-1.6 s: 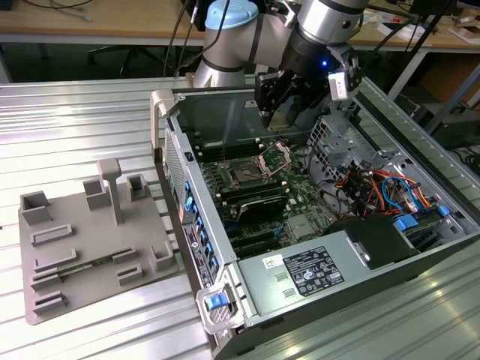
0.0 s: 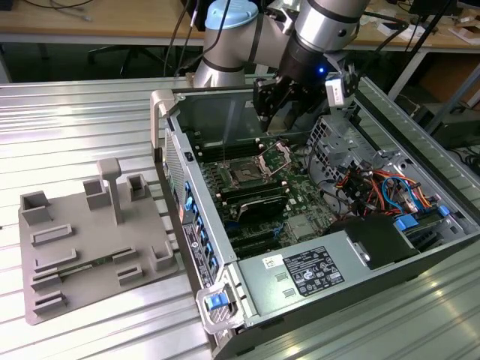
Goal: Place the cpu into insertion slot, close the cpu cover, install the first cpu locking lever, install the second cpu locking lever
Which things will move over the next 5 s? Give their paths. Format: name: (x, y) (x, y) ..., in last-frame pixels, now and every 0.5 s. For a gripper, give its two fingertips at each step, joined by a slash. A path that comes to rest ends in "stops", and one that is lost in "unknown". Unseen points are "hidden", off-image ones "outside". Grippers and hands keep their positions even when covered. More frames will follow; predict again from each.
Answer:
square cpu chip: (276, 126) (275, 128) (274, 130) (273, 132) (272, 133) (271, 133) stops
gripper: (287, 121)/(266, 124) (285, 126)/(264, 129) (283, 131)/(263, 133) (283, 131)/(262, 133) (282, 131)/(262, 133) (280, 131)/(260, 134) (279, 132)/(259, 134) stops

